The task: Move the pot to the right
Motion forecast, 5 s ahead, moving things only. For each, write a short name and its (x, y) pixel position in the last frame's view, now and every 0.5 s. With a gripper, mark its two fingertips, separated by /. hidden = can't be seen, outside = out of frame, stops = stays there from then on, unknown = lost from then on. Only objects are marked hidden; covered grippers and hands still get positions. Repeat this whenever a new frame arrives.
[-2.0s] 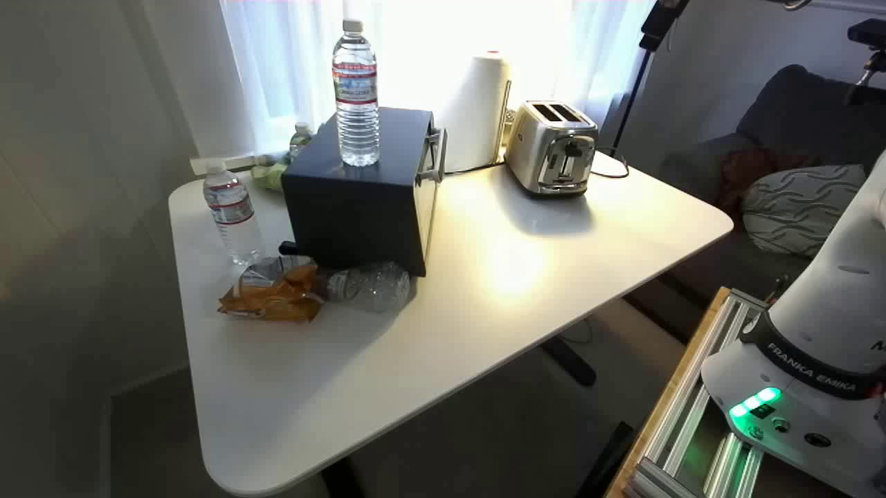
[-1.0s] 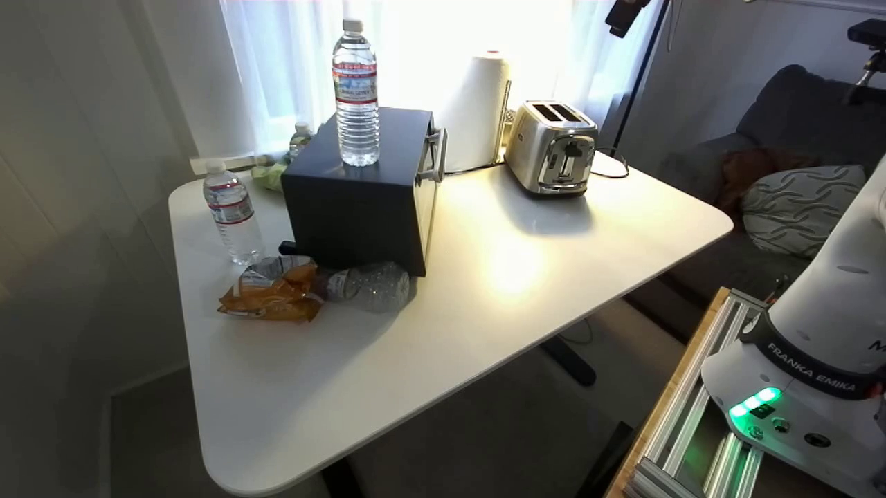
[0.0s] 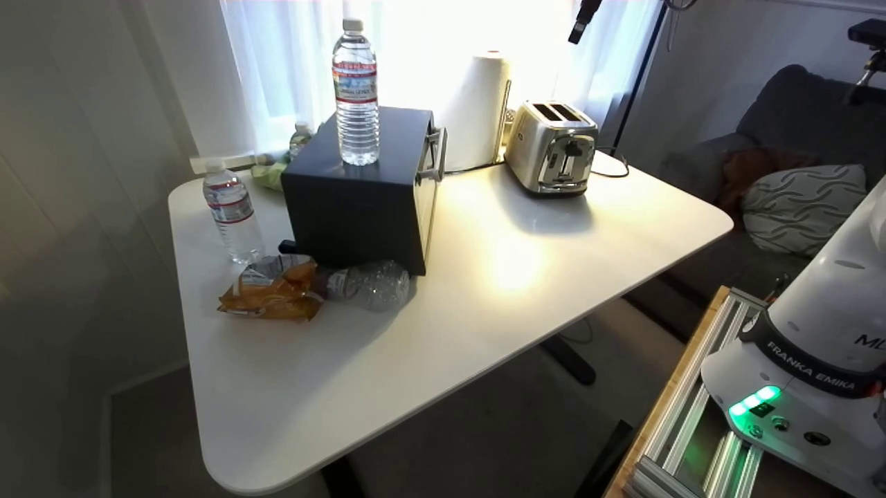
gripper: (579, 30)/(574, 43) (591, 41)/(582, 58) (588, 41)/(579, 58) (578, 54)/(568, 70) (567, 68)/(556, 84) (563, 78)/(553, 93) (558, 96)/(551, 109) (558, 110)/(552, 121) (557, 116)/(551, 125) (556, 124)/(553, 129) (557, 125)/(556, 128)

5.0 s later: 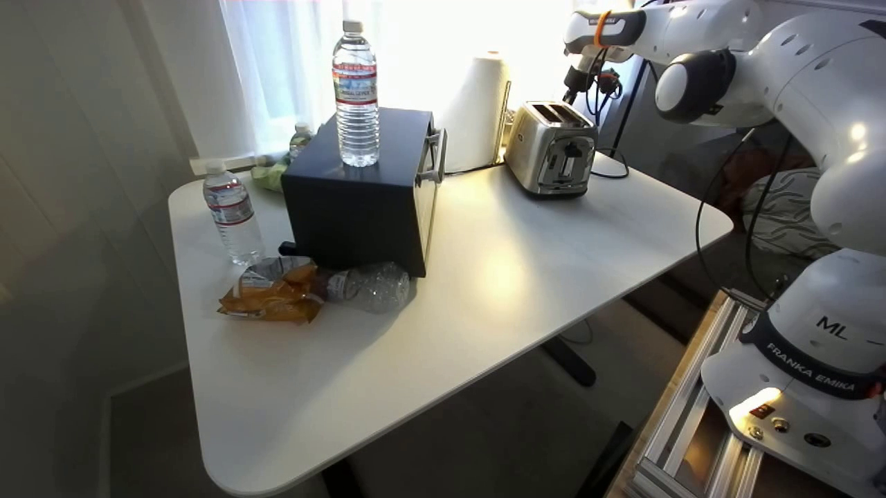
small steel pot with handle: hidden hidden (554, 130) (560, 129) (565, 129) (568, 129) (570, 130) (581, 136) (594, 140) (606, 144) (611, 145)
crumpled clear plastic bottle: hidden (521, 117) (530, 111) (536, 109) (542, 107) (544, 107) (546, 108) (555, 113) (569, 117) (583, 123) (591, 127)
black power cord: (611, 166) (611, 166) (611, 166) (611, 166) (611, 166) (611, 166) (611, 166) (611, 167) (613, 172) (613, 178) (620, 181)
gripper: (557, 125)/(556, 128) (572, 126)/(571, 129) (586, 127)/(584, 129) (593, 131)/(590, 133) (606, 127)/(603, 129) (607, 125)/(604, 128) (608, 126)/(605, 129) (621, 131)/(621, 134) (634, 132)/(636, 136) (645, 134)/(649, 137) (650, 134)/(656, 137)

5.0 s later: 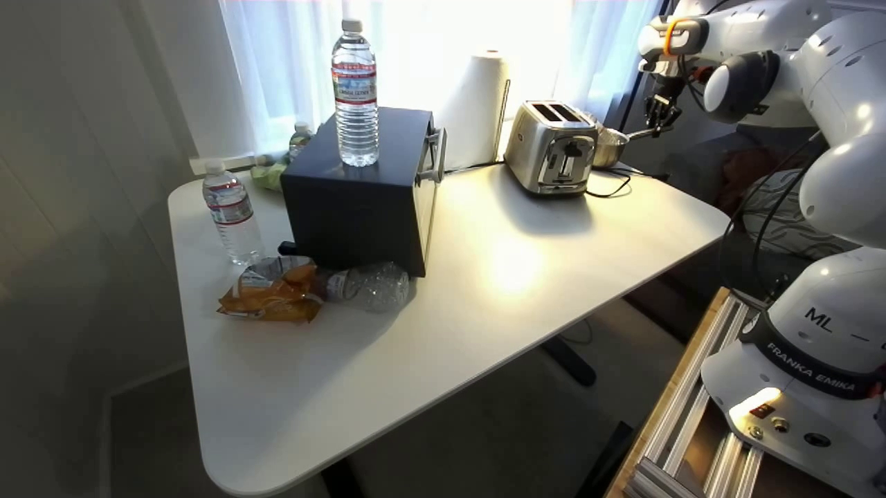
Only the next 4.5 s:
small steel pot with handle: (611, 145) (611, 145) (614, 148) (619, 153) (624, 157) stops
crumpled clear plastic bottle: (591, 127) (591, 127) (598, 132) (608, 137) (616, 141) stops
gripper: (650, 134)/(656, 137) (650, 134)/(656, 137) (649, 132)/(655, 136) (648, 133)/(656, 135) (643, 133)/(652, 135) (639, 135)/(651, 137) (631, 142)/(658, 145) (635, 132)/(666, 135) (647, 108)/(675, 113) (650, 87)/(671, 94)

